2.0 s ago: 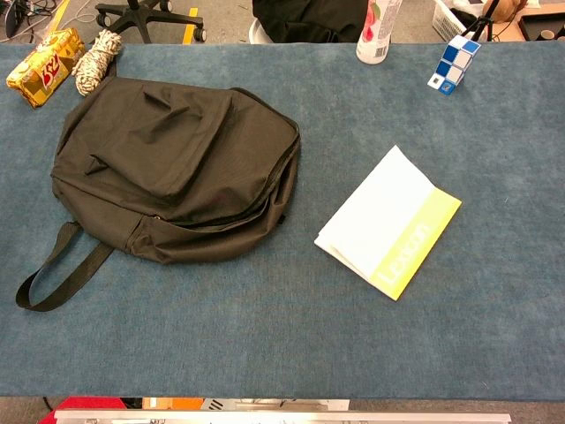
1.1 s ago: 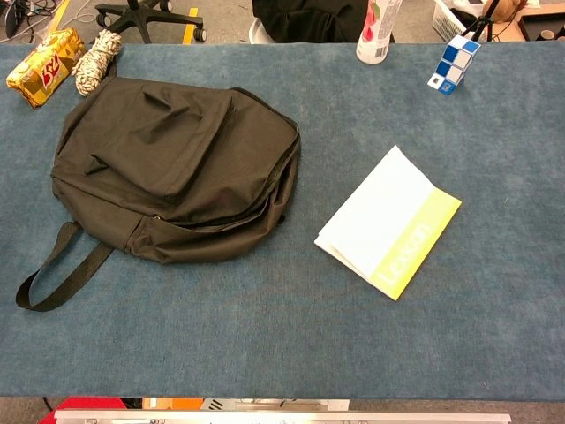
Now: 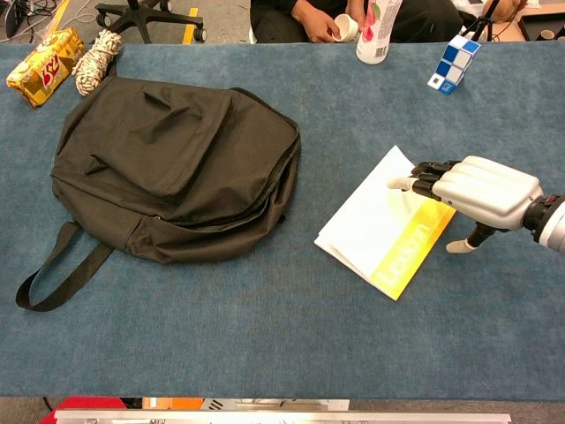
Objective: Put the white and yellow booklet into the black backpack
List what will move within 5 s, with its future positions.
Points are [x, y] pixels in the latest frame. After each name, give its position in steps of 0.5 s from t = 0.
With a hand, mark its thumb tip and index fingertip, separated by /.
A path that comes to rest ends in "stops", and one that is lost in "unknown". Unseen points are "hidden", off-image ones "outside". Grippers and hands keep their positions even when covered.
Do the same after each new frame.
white and yellow booklet: [388, 224] [387, 225] [383, 223] [382, 223] [371, 217] [343, 197] [320, 193] [316, 181] [360, 140] [436, 94] [470, 77]
white paper cup: [345, 28] [342, 38] [343, 42] [343, 44] [344, 43] [340, 43] [340, 44] [344, 45] [342, 47] hidden [349, 47]
left robot hand: outside outside outside outside outside outside outside outside outside [71, 186]/[102, 133] [149, 192]/[187, 133]
right robot hand: [448, 248]/[388, 184] [439, 240]/[380, 178] [434, 238]/[375, 178] [435, 238]/[374, 180] [422, 227]/[369, 173] [391, 202]/[350, 164] [358, 181]/[336, 166] [355, 167]/[346, 157] [400, 135]/[396, 125] [478, 95]/[478, 85] [519, 80]/[521, 69]
human hand on the right: [360, 27]/[355, 37] [356, 38]/[358, 44] [350, 40]/[355, 44] [350, 40]/[355, 45] [351, 41]/[355, 45] [346, 41]/[352, 45] [345, 41]/[352, 45] [348, 41]/[353, 45] [346, 41]/[352, 45] [340, 41]/[348, 45] [341, 39]/[350, 44]

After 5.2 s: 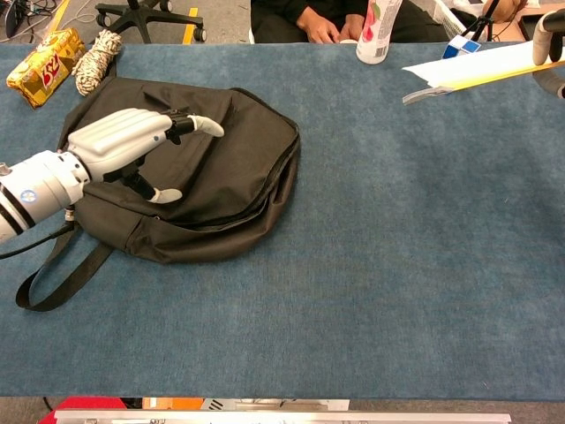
white and yellow booklet: [484, 70] [493, 64] [495, 63] [492, 65] [452, 89] [373, 122] [294, 144] [251, 148] [237, 153] [240, 161] [255, 169]
black backpack: [175, 168] [175, 168] [176, 169] [188, 172] [219, 167] [239, 160] [240, 156] stops
white paper cup: [349, 47] [349, 44] [344, 46] [338, 47] hidden [341, 45] [350, 42] [354, 41] stops
left robot hand: [180, 194]/[222, 133] [212, 210]/[253, 148] [228, 211]/[260, 153] [234, 166]/[237, 134] [245, 118]/[238, 81] [251, 91]/[241, 46] [243, 83]/[231, 35] [237, 81]/[223, 30] [232, 78]/[218, 24] [227, 75]/[213, 20] [218, 73]/[203, 19]
right robot hand: [535, 74]/[539, 63] [532, 79]/[538, 64] [532, 82]/[538, 70] [531, 86]/[537, 74] [486, 108]/[490, 97] [403, 137]/[403, 127] [328, 151]/[326, 143] [286, 155]/[284, 144] [270, 164]/[265, 143] [272, 174]/[251, 130] [289, 177]/[249, 111]

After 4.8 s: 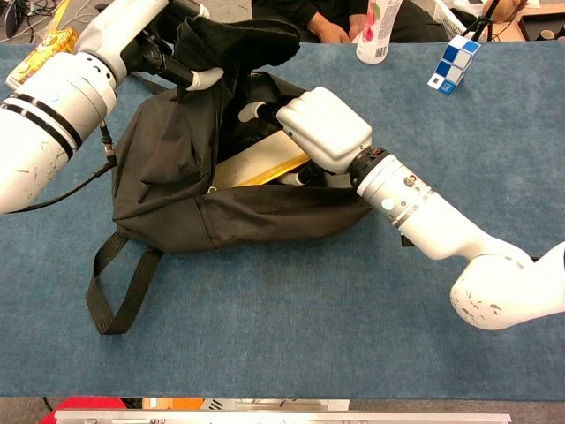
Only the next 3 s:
white and yellow booklet: [249, 168] [263, 170] [268, 179] hidden hidden hidden hidden
black backpack: [236, 155] [237, 155] [237, 163] [240, 185] stops
white paper cup: [358, 40] [357, 40] [341, 43] hidden hidden hidden [349, 42]
left robot hand: [222, 72]/[207, 18] [214, 73]/[199, 20] [211, 87]/[202, 48] [237, 144]/[255, 74] [163, 131]/[183, 54] [68, 132]/[79, 68] outside
right robot hand: [280, 178]/[241, 117] [304, 175]/[260, 102] [373, 158]/[336, 95] [464, 121]/[440, 51] [503, 121]/[485, 58] outside outside
human hand on the left: [348, 39]/[341, 45] [345, 39]/[338, 46] [334, 39]/[328, 46] [334, 40]/[328, 47] [335, 41]/[328, 47] [336, 40]/[330, 46] [340, 38]/[335, 45]
human hand on the right: [350, 37]/[360, 39] [351, 35]/[360, 39] [349, 40]/[354, 44] [337, 41]/[348, 45] [343, 40]/[350, 45] [344, 39]/[352, 44] [348, 35]/[357, 40]

